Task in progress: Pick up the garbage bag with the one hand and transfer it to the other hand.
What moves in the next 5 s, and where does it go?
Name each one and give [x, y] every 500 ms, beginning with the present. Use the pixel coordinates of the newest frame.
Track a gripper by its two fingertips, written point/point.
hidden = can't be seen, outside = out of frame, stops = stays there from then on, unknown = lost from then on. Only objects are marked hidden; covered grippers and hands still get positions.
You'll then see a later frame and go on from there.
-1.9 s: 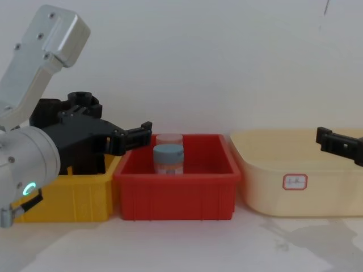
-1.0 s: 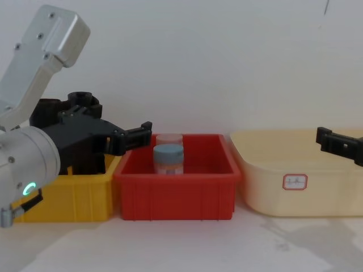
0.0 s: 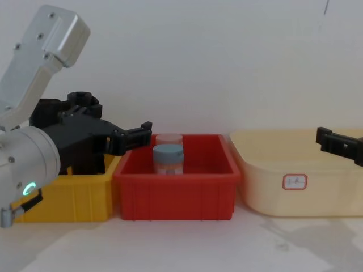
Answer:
robot's left gripper: [104, 108]/[151, 127] [104, 108]/[151, 127] [109, 109]/[156, 127] [97, 110]/[150, 125] [62, 112]/[116, 124] [23, 118]/[75, 132] [2, 114]/[51, 128] [9, 109]/[54, 122] [22, 119]/[62, 131] [45, 124]/[80, 135] [60, 128]/[78, 134]

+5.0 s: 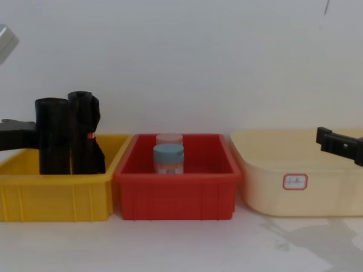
black garbage bag roll: [55, 146] [60, 143] [79, 103] [121, 66] [164, 44] [208, 47] [244, 52] [251, 65] [251, 62] [256, 69] [257, 71]
robot's left gripper: [60, 128]/[78, 134] [63, 124]/[80, 129] [84, 78]/[100, 83] [124, 36]/[138, 39] [170, 15]/[183, 14] [221, 15]/[232, 10] [255, 30]/[265, 25] [264, 42]/[272, 40] [264, 37]/[273, 37] [269, 44]/[277, 43] [270, 47]/[278, 46]
robot's right gripper: [317, 129]/outside [315, 121]/outside [299, 79]/[344, 73] [275, 73]/[314, 64] [262, 75]/[301, 60] [242, 76]/[282, 61] [236, 76]/[277, 63] [253, 97]/[292, 80] [253, 121]/[291, 106] [251, 107]/[290, 95] [252, 101]/[292, 87]

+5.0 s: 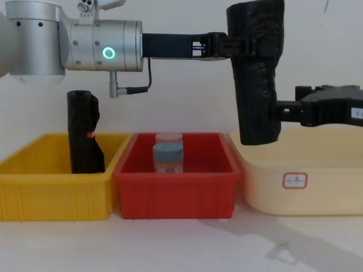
black garbage bag roll: [257, 71] [259, 70] [261, 73] [264, 75] [266, 77] [268, 70] [276, 58] [275, 58] [277, 84] [279, 115] [282, 146]
robot's left gripper: [270, 47]/[278, 46] [272, 44]/[280, 42] [279, 48]/[287, 45] [280, 51]/[288, 47] [280, 51]/[288, 48] [279, 52]/[291, 47] [270, 51]/[287, 43] [238, 37]/[260, 28] [199, 11]/[228, 2] outside [150, 3]/outside
robot's right gripper: [252, 101]/[292, 87] [246, 111]/[286, 101] [240, 110]/[281, 102] [236, 116]/[272, 108] [241, 116]/[264, 111] [242, 113]/[265, 108] [249, 96]/[272, 93] [252, 98]/[273, 93] [250, 96]/[271, 91] [262, 93]/[284, 93] [275, 98]/[302, 100]

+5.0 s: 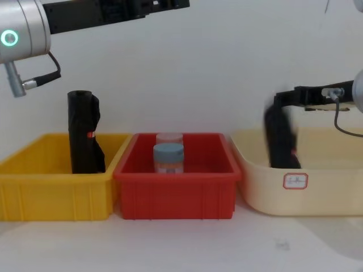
black garbage bag roll: [282, 146] [283, 164] stops
robot's left gripper: [150, 3]/outside [143, 5]/outside [142, 5]/outside [141, 5]/outside [141, 5]/outside [131, 15]/[172, 11] [120, 27]/[161, 27] [123, 34]/[162, 36] [125, 36]/[163, 39] stops
robot's right gripper: [275, 98]/[302, 100] [273, 101]/[313, 105] [270, 96]/[310, 101] [235, 85]/[275, 87] [186, 100]/[227, 98] [167, 119]/[208, 118] [163, 128]/[204, 128] [161, 140]/[201, 139] [153, 148]/[193, 146] [144, 153]/[182, 150] [150, 150]/[176, 149]

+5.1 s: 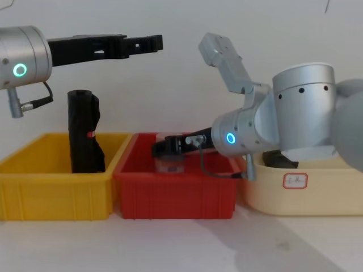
small jar with blue lid: [170, 165] [196, 141] [250, 106] [268, 128] [278, 165] [281, 180] stops
robot's right gripper: [152, 150]/[178, 149] [180, 118]/[206, 120] [240, 76]/[265, 81] [262, 91]/[290, 97] [256, 104]/[294, 111] [254, 81]/[293, 88] [238, 66]/[278, 69] [223, 64]/[264, 65] [217, 64]/[259, 64] stops

